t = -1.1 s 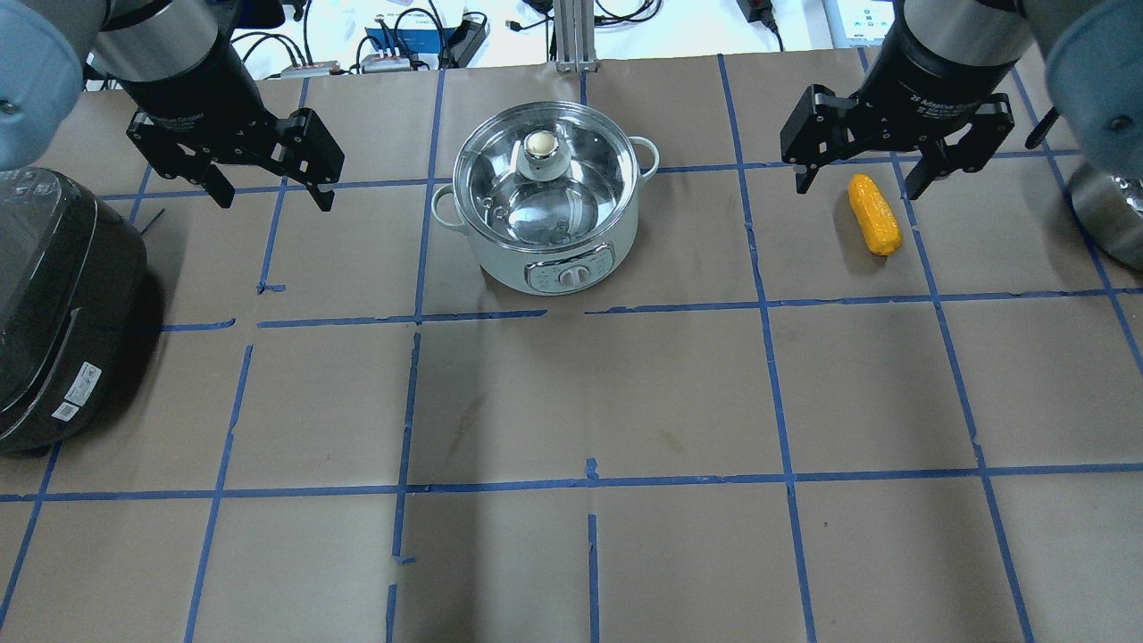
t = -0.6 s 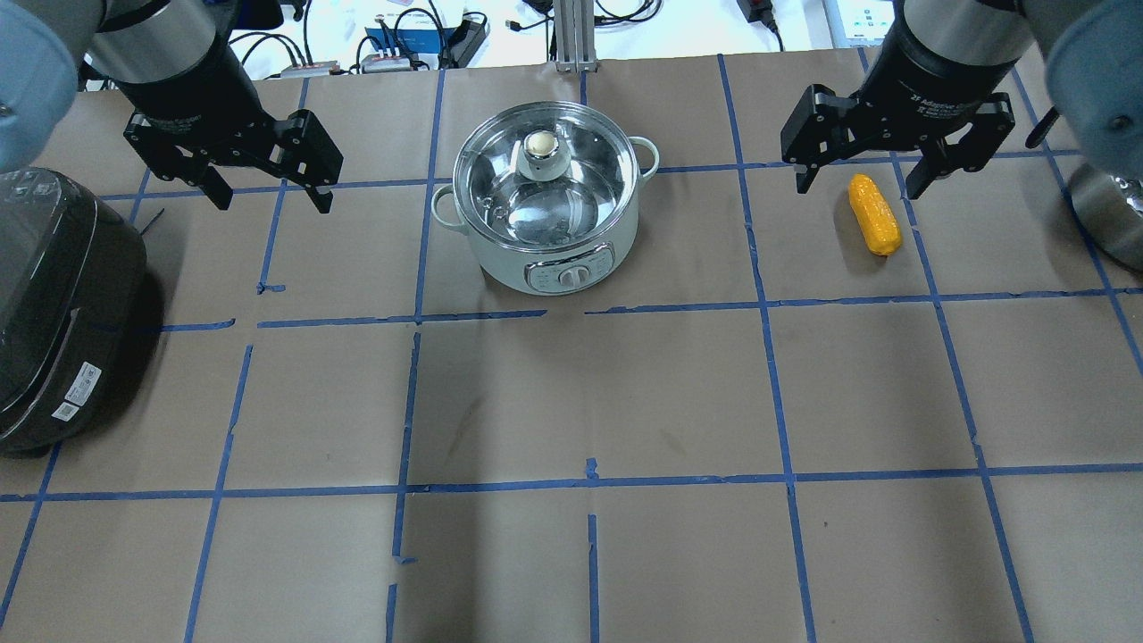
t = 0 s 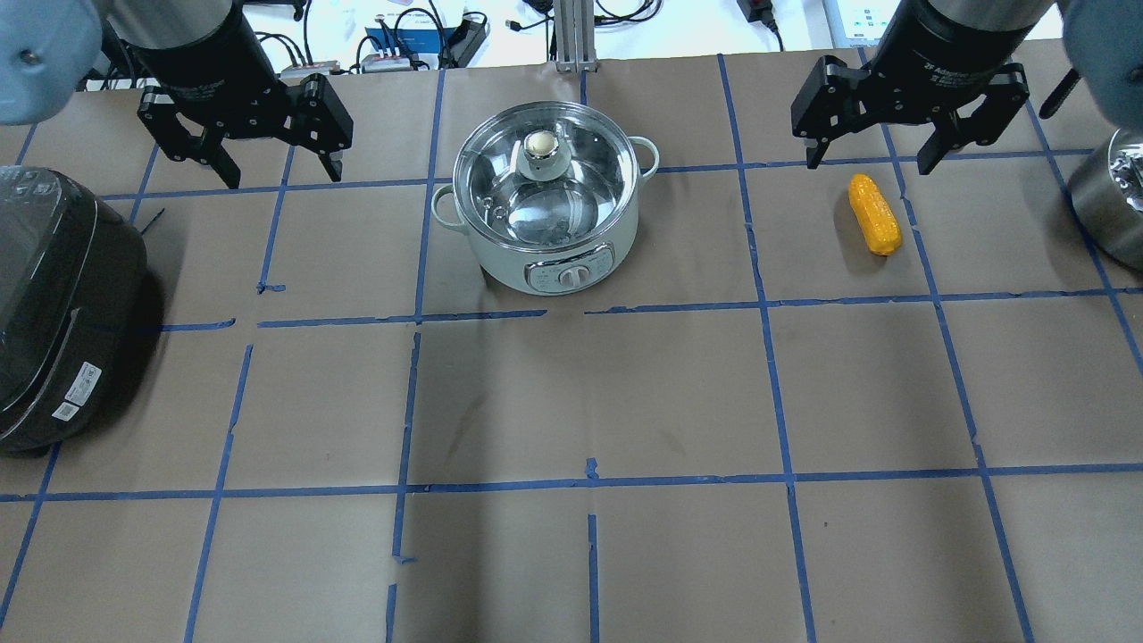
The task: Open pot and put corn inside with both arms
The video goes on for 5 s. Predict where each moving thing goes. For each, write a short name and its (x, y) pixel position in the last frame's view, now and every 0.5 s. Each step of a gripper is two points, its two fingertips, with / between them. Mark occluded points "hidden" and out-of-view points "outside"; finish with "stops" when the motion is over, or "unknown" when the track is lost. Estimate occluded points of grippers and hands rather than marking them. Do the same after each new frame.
glass pot lid: (545, 173) (545, 173) (545, 173) (545, 173) (540, 172) (470, 161) (400, 150) (290, 178) (300, 219) (322, 237) (337, 243)
yellow corn cob: (873, 214) (873, 214) (873, 214) (873, 214) (871, 212) (836, 172) (801, 132) (667, 97) (580, 148) (558, 182) (551, 202)
robot's left gripper: (246, 182)/(339, 175) (395, 135)/(476, 130) (489, 135)/(561, 127) (504, 146)/(572, 138) (521, 152)/(563, 148) (512, 144)/(550, 141) (391, 116)/(432, 115) (264, 151)/(302, 152) (276, 198)/(309, 199) (299, 220)/(330, 221) (315, 220)/(345, 221)
robot's right gripper: (814, 160)/(915, 166) (862, 148)/(952, 157) (847, 161)/(916, 164) (851, 193)/(908, 190) (850, 222)/(896, 216) (866, 206)/(891, 203) (800, 138)/(828, 134) (646, 95)/(676, 92) (557, 148)/(584, 143) (541, 185)/(566, 180) (538, 203)/(565, 197)

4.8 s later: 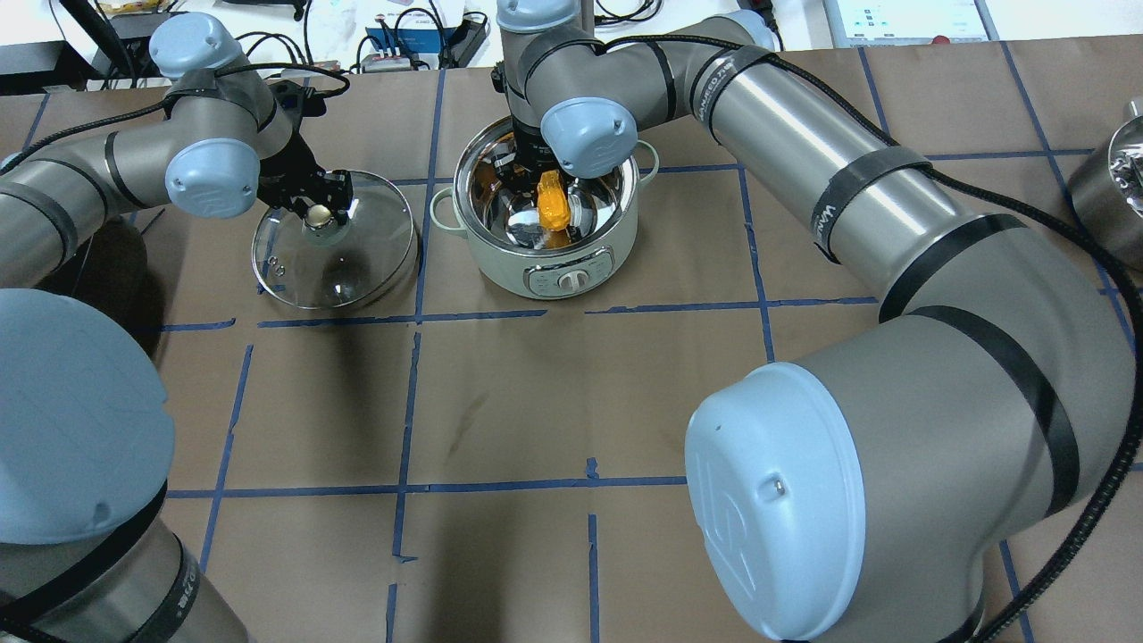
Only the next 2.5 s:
robot's left gripper: (311, 219)/(342, 219) (308, 219)/(352, 218) (279, 202)/(343, 202) (233, 200)/(314, 198) (222, 210)/(310, 208) (246, 218)/(336, 219)
robot's right gripper: (538, 199)/(563, 193) (528, 196)/(581, 183) (595, 125)/(664, 114) (734, 152)/(815, 143) (774, 186)/(863, 180) (773, 183)/(867, 177)

